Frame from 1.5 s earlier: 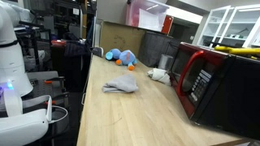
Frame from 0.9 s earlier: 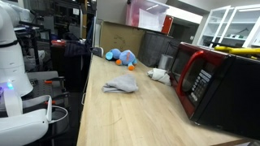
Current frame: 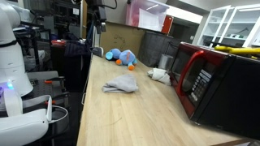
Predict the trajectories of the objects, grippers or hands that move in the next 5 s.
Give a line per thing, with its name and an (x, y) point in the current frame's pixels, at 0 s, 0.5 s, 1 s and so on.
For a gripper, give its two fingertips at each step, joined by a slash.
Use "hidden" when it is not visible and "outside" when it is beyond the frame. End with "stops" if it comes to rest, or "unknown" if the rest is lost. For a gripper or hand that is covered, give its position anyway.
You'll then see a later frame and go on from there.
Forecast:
off-white towel: (160, 76) (160, 76) (160, 76) (160, 76) (160, 76) (160, 76) (160, 76) (160, 77) (160, 77) (160, 70) (159, 61)
gripper: (104, 31)/(99, 33) (115, 39)/(112, 40) (130, 42)/(126, 42) (139, 47)/(134, 47) (148, 56)/(142, 56) (152, 63)/(147, 63) (158, 70)/(152, 70) (155, 76)/(151, 75) (156, 77)/(154, 76) (159, 73)/(159, 73) (169, 55)/(168, 56)

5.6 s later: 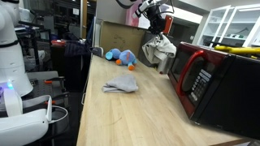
off-white towel: (158, 49) (131, 44) (117, 45) (111, 49) (108, 57) (107, 65) (106, 73) stops
gripper: (161, 39)/(160, 40) (133, 33)/(132, 34) (118, 34)/(118, 34) (113, 39)/(112, 39) (110, 43)/(110, 43) (112, 40)/(110, 43) (118, 33)/(116, 37) (123, 36)/(122, 40) (122, 37)/(121, 41) (118, 53)/(119, 51) (123, 67)/(126, 62)

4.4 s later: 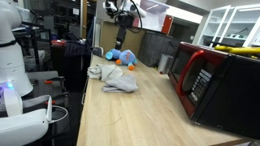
folded gray cloth: (121, 84) (121, 84) (121, 84) (121, 84) (122, 85) (123, 85) (132, 89) (144, 94) (153, 101) (158, 105) (158, 105)
gripper: (118, 49)/(119, 49) (122, 64)/(124, 60) (130, 75)/(133, 69) (129, 79)/(131, 74) (120, 86)/(123, 80) (122, 87)/(123, 84) (134, 88)/(134, 88) (145, 93)/(146, 93) (155, 100)/(156, 100) (167, 97)/(168, 94) (158, 77)/(158, 75)

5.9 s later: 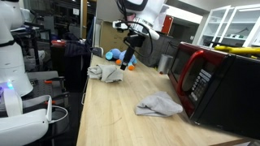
off-white towel: (106, 73) (106, 73) (106, 73) (106, 73) (107, 73) (108, 73) (110, 73) (116, 73) (124, 75) (130, 76) (129, 77)
gripper: (123, 70)/(125, 65) (104, 67)/(108, 60) (102, 69)/(106, 62) (105, 75)/(108, 71) (106, 78)/(107, 77) (112, 68)/(112, 68) (121, 53)/(122, 53) (131, 55)/(131, 55) (143, 61)/(143, 61) (148, 60)/(150, 59) (145, 59)/(149, 55)

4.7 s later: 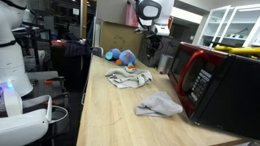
off-white towel: (129, 77) (129, 77) (129, 77) (129, 77) (129, 77) (129, 78) (123, 84) (120, 86) (118, 87) stops
gripper: (149, 59)/(152, 57) (140, 61)/(145, 57) (130, 70)/(133, 66) (130, 75)/(132, 71) (132, 76)/(132, 75) (132, 75)/(132, 74) (124, 86)/(124, 86) (120, 82)/(119, 82) (121, 67)/(118, 64) (122, 68)/(119, 63) (125, 78)/(122, 72)

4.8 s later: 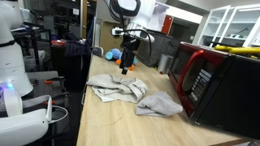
off-white towel: (118, 88) (118, 88) (118, 87) (118, 87) (117, 84) (118, 80) (121, 77) (120, 79) stops
gripper: (124, 74)/(121, 68) (123, 82)/(121, 78) (121, 82)/(121, 81) (117, 74)/(117, 73) (120, 61)/(120, 61) (130, 58)/(130, 58) (134, 56)/(134, 56) (138, 58)/(140, 56) (136, 67)/(138, 64) (128, 75)/(130, 71) (133, 84)/(129, 77)

